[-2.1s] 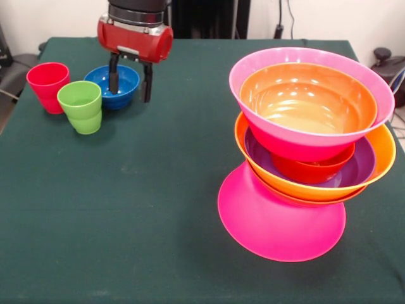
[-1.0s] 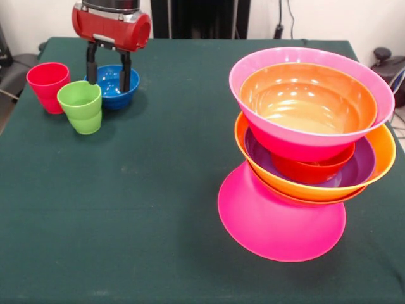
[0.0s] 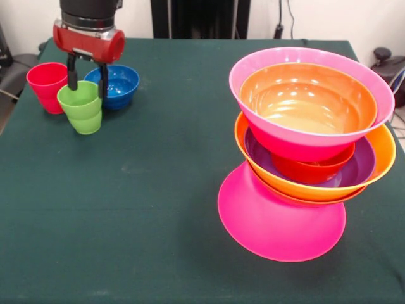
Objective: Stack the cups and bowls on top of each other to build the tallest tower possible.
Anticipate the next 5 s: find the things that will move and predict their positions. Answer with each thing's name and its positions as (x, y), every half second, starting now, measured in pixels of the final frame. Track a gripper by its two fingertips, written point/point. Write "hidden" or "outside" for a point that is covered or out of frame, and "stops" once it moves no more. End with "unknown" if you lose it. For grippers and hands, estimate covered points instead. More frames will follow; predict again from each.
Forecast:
green plastic cup: (81, 106) (81, 106) (84, 106) (92, 106) (96, 107) (96, 107) (94, 107) (96, 106) (107, 110) (117, 119) (125, 139)
robot gripper: (73, 89)/(103, 98) (85, 97)/(115, 104) (98, 100)/(110, 103) (110, 106)/(119, 108) (113, 107)/(131, 111) (109, 107)/(140, 112) (109, 107)/(139, 113) (105, 112)/(134, 119) (118, 117)/(136, 121) (131, 118)/(145, 120) (119, 113)/(151, 119)

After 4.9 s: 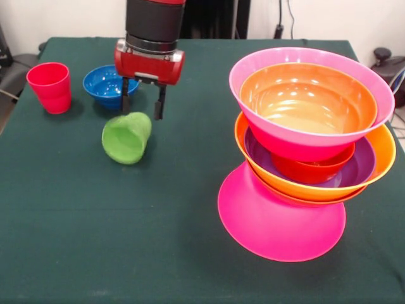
green plastic cup: (127, 138) (116, 145) stops
robot gripper: (126, 114)/(158, 120) (92, 108)/(125, 116) (85, 108)/(117, 117) (89, 109)/(120, 117) (94, 110)/(127, 117) (98, 112)/(132, 118) (99, 118)/(133, 125) (100, 135)/(135, 141) (94, 145)/(129, 152) (102, 172)/(134, 179) (116, 188)/(145, 194)

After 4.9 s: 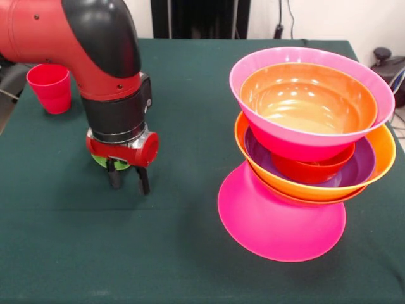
robot gripper: (116, 188)/(145, 194) (120, 188)/(150, 196) (121, 184)/(152, 190) (114, 177)/(147, 184) (108, 175)/(140, 182) (114, 176)/(146, 183) (124, 179)/(155, 182) (124, 176)/(154, 178) (116, 171)/(147, 174) (106, 168)/(139, 171) (107, 166)/(139, 170)

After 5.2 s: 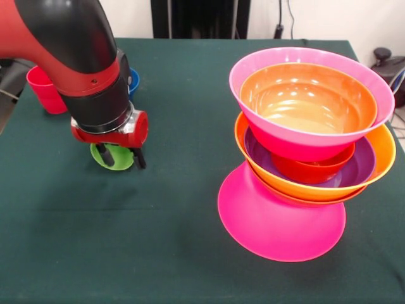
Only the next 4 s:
green plastic cup: (115, 144) (116, 142) (123, 138) (123, 139) (126, 138) (130, 109) (129, 71) (104, 39) (70, 10)
robot gripper: (110, 165)/(142, 168) (121, 156)/(151, 159) (130, 154)/(159, 157) (133, 152)/(150, 153) (137, 148)/(150, 148) (144, 119)/(157, 118) (147, 82)/(160, 81) (121, 51)/(135, 53) (85, 14)/(96, 17)

